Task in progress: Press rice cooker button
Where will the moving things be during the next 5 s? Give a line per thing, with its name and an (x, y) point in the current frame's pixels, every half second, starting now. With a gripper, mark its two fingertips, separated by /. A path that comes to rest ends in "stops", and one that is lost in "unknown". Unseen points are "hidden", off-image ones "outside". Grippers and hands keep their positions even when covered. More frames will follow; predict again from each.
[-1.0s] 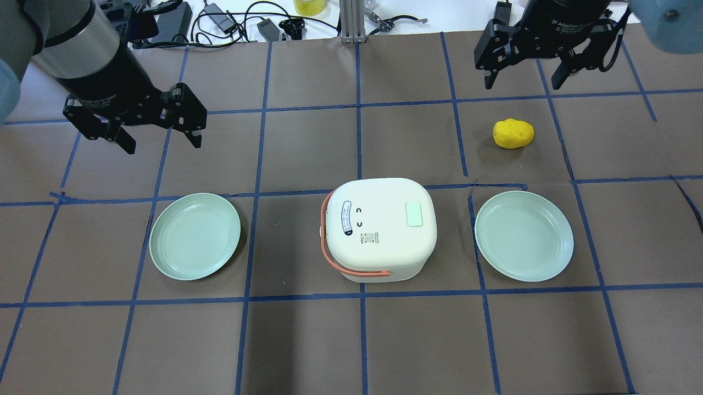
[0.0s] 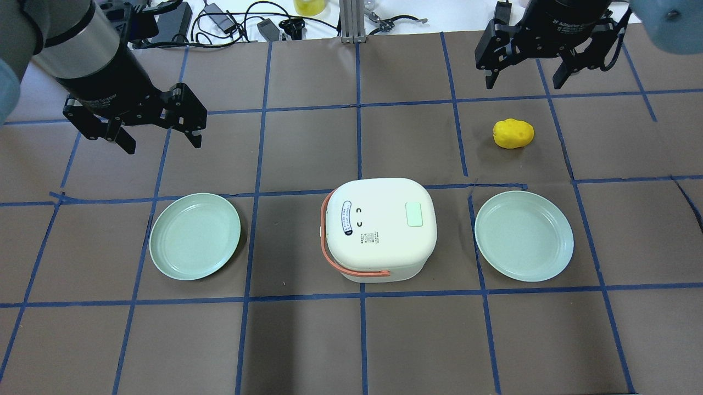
white rice cooker lid: (381, 224) (381, 224) (381, 224) (381, 224) (381, 224) (381, 224) (381, 224) (381, 224) (370, 219) (346, 209) (328, 202)
robot's right gripper: (491, 84)/(554, 84) (491, 84)/(554, 84) (490, 86)/(553, 86) (475, 122)/(522, 122) (449, 186)/(450, 186) (432, 207)/(432, 207) (424, 214)/(424, 214) (419, 217)/(419, 217) (417, 202)/(422, 202) (422, 145)/(466, 144) (471, 96)/(532, 94)

